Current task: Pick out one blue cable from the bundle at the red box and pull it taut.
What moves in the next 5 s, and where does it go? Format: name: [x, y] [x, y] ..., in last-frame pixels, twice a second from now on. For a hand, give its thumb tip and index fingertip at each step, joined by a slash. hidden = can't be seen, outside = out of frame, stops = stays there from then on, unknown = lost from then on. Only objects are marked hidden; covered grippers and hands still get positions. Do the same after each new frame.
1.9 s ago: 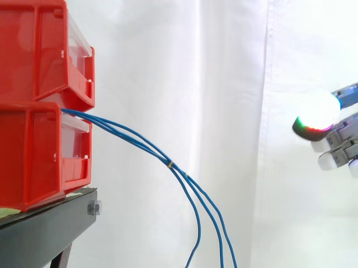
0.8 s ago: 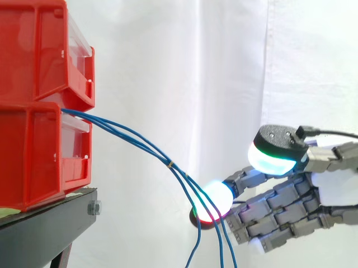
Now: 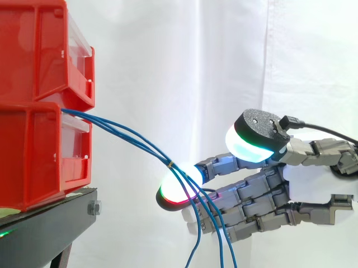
blue cable bundle: [171, 164] [170, 165] [170, 165] [170, 165] [170, 166] [171, 166] [177, 161] [188, 153] [191, 151] stops
single blue cable: [167, 164] [167, 164] [167, 164] [167, 165] [167, 165] [168, 166] [173, 160] [183, 151] [185, 149] stops
five-fingered robot hand: [240, 146]/[176, 187] [229, 160]/[156, 208] [223, 167]/[144, 220] [225, 159]/[145, 215] [226, 147]/[144, 202] [222, 151]/[146, 195] [217, 151]/[155, 184] [215, 152]/[171, 175] [217, 144]/[176, 173] [212, 146]/[178, 173] [213, 148]/[179, 174]

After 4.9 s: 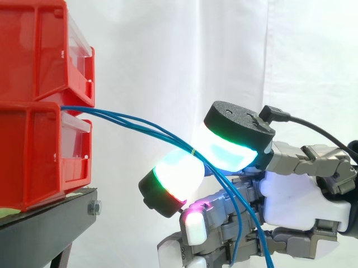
blue cable bundle: [190, 149] [190, 147] [189, 145] [188, 141] [191, 141] [193, 142] [192, 141] [190, 144] [189, 143] [191, 139] [193, 134]
single blue cable: [187, 149] [186, 147] [185, 146] [183, 141] [189, 141] [190, 142] [189, 142] [188, 144] [186, 142] [187, 138] [190, 133]
five-fingered robot hand: [212, 147]/[179, 174] [215, 152]/[179, 173] [218, 157]/[179, 171] [218, 157]/[178, 166] [224, 151]/[182, 166] [224, 150]/[182, 166] [217, 141]/[181, 165] [214, 143]/[180, 168] [216, 148]/[183, 168] [219, 147]/[186, 164] [223, 145]/[187, 159]

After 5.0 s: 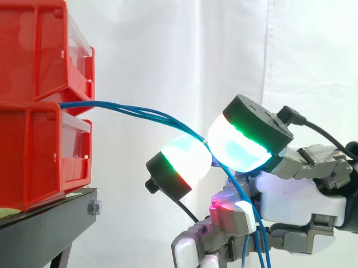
blue cable bundle: [193, 134] [198, 136] [201, 137] [199, 139] [198, 138] [197, 137] [198, 138] [196, 142] [197, 144] [197, 141] [198, 140]
single blue cable: [190, 133] [195, 135] [199, 137] [194, 137] [194, 137] [194, 136] [195, 137] [192, 141] [190, 140] [190, 137] [193, 139]
five-fingered robot hand: [223, 145]/[187, 159] [234, 144]/[188, 159] [228, 123]/[184, 156] [221, 137]/[185, 158] [228, 153]/[188, 159] [235, 169]/[191, 161] [233, 149]/[184, 161] [218, 137]/[178, 163] [219, 147]/[181, 164] [223, 149]/[186, 162] [231, 154]/[181, 161]

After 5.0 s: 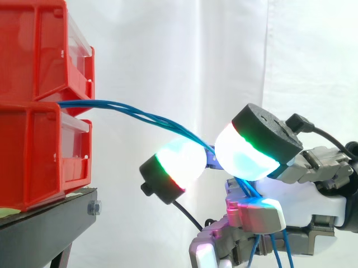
blue cable bundle: [198, 140] [197, 145] [195, 147] [195, 145] [194, 136] [193, 138] [192, 141] [196, 139] [202, 133] [201, 127] [199, 121]
single blue cable: [193, 139] [191, 145] [190, 146] [190, 143] [189, 136] [188, 140] [188, 144] [186, 152] [180, 163] [169, 164] [157, 164]
five-fingered robot hand: [231, 154]/[181, 161] [221, 135]/[174, 164] [215, 147]/[177, 165] [217, 149]/[182, 164] [225, 152]/[186, 160] [221, 151]/[185, 162] [217, 149]/[183, 165] [221, 154]/[187, 165] [230, 166]/[195, 160] [231, 174]/[193, 154] [232, 183]/[192, 148]

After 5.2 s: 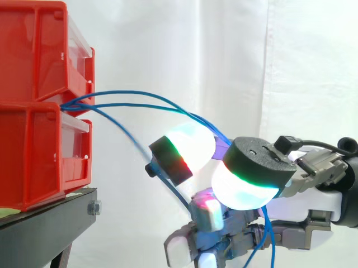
blue cable bundle: [199, 119] [202, 126] [198, 130] [195, 131] [189, 135] [187, 136] [186, 135] [188, 136] [192, 138] [186, 133] [187, 134]
single blue cable: [153, 165] [82, 176] [113, 178] [118, 177] [114, 179] [111, 180] [108, 180] [106, 180] [106, 180] [116, 178] [117, 178]
five-fingered robot hand: [232, 187]/[191, 145] [232, 151]/[180, 146] [223, 126]/[174, 147] [213, 124]/[172, 147] [214, 139]/[174, 156] [210, 139]/[174, 158] [205, 135]/[173, 158] [205, 128]/[173, 158] [208, 119]/[173, 157] [210, 140]/[177, 159] [214, 142]/[177, 159]

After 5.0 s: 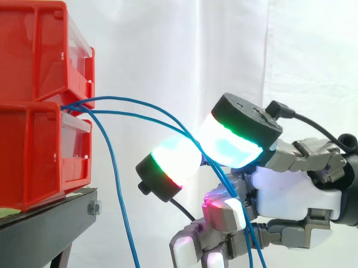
blue cable bundle: [187, 134] [191, 136] [192, 137] [192, 137] [191, 138] [190, 134] [199, 136] [199, 137] [198, 138] [199, 138] [194, 139]
single blue cable: [117, 178] [112, 179] [108, 179] [106, 180] [110, 179] [117, 178] stops
five-fingered robot hand: [214, 142]/[177, 159] [220, 147]/[177, 157] [213, 135]/[177, 157] [208, 129]/[177, 158] [208, 136]/[177, 159] [214, 149]/[180, 160] [224, 145]/[185, 159] [203, 121]/[184, 159] [203, 125]/[186, 161] [209, 123]/[187, 161] [210, 130]/[183, 162]

